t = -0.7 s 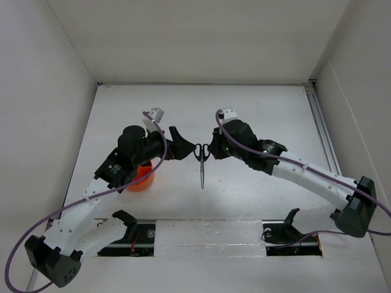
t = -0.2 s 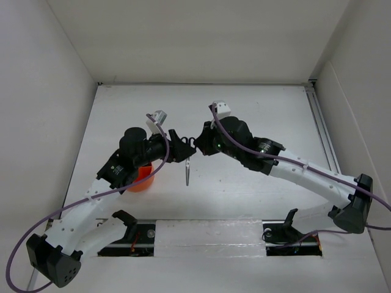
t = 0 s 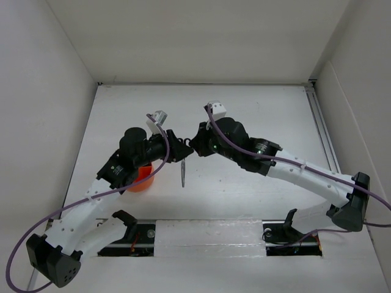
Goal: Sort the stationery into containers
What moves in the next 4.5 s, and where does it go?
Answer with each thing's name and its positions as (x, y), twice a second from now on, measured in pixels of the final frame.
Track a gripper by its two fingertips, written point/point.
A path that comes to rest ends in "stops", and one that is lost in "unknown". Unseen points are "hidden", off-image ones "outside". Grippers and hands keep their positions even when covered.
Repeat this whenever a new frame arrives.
black-handled scissors: (183, 159) hidden (145, 152) hidden hidden hidden hidden (146, 163) stops
robot's left gripper: (188, 148)/(192, 149) (169, 143)/(171, 143) (148, 137)/(150, 137) (152, 149)/(153, 150) (153, 154)/(155, 154) (145, 150)/(147, 151) (141, 149)/(146, 150) (131, 143)/(156, 149) (108, 144)/(134, 144) (65, 168)/(84, 162)
robot's right gripper: (190, 142)/(190, 142) (187, 144)/(208, 138) (199, 156)/(219, 150) (198, 161)/(217, 153) (202, 160)/(219, 151) (204, 160)/(221, 151) (206, 159)/(224, 151) (206, 157)/(224, 150) (227, 150)/(248, 145) (269, 151)/(291, 149)

